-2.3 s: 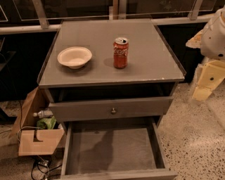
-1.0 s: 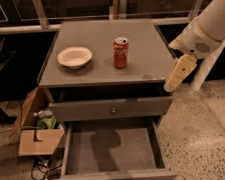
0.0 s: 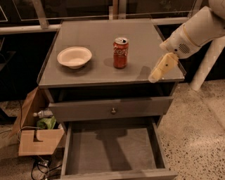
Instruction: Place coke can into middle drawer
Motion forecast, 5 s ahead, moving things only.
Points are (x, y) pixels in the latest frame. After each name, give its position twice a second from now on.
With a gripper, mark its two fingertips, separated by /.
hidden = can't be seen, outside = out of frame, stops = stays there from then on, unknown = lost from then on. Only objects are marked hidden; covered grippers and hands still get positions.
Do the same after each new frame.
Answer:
red coke can: (121, 53) (121, 53) (121, 53) (121, 53) (121, 53) (121, 53) (119, 53) (115, 53) (112, 55) (112, 55) (115, 52)
robot gripper: (151, 81)/(160, 46) (145, 78)/(156, 49) (143, 77)/(155, 50) (135, 76)/(148, 51) (125, 73)/(139, 49) (118, 71)/(131, 47) (111, 69)/(122, 45) (108, 68)/(118, 47) (108, 65)/(113, 53) (108, 63)/(113, 54) (112, 60)/(116, 51)

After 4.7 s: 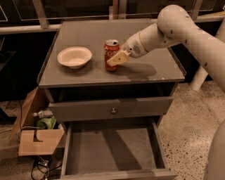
red coke can: (112, 56) (117, 51) (130, 52) (141, 56) (141, 58) (148, 77) (155, 98) (153, 101) (148, 109) (145, 115) (146, 117)
robot gripper: (108, 63)/(112, 54) (114, 59)/(118, 49) (125, 62)/(130, 50) (135, 67)/(140, 54) (136, 69)/(141, 56) (143, 86)/(147, 74) (149, 107)/(153, 95) (147, 110)/(152, 98) (142, 117)/(147, 106) (139, 122)/(145, 111) (139, 124)/(145, 114)

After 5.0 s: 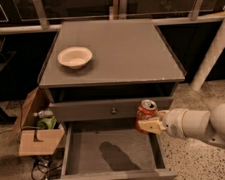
red coke can: (146, 117) (145, 130) (142, 135) (139, 137) (134, 136) (131, 136) (128, 139) (127, 142) (126, 143) (121, 146) (120, 146)
robot gripper: (139, 124)/(145, 114) (138, 136)/(144, 126) (135, 141)/(141, 132) (132, 143)/(138, 134) (127, 141)/(134, 133) (125, 140)/(131, 132) (122, 144)/(129, 136) (119, 146)/(128, 139) (118, 147)/(127, 141) (114, 149)/(123, 143) (112, 149)/(122, 143)

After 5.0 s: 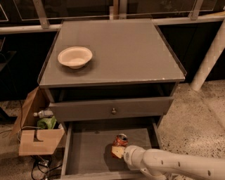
red coke can: (120, 146) (120, 146) (118, 145) (120, 144) (122, 143) (122, 142) (121, 142) (121, 143) (121, 144) (121, 146) (120, 147)
robot gripper: (112, 149)/(122, 143) (113, 148)/(123, 143) (111, 147)/(122, 143) (113, 144)/(125, 142) (114, 143)/(127, 142) (114, 142)/(128, 143) (113, 142)/(128, 143) (113, 143)/(128, 145) (113, 145)/(127, 146) (113, 146)/(127, 148) (113, 148)/(127, 149)

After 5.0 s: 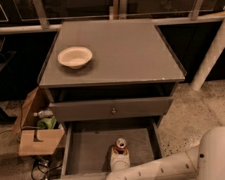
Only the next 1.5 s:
robot gripper: (113, 148)/(127, 149) (113, 148)/(127, 149) (109, 148)/(131, 151) (105, 149)/(135, 154)

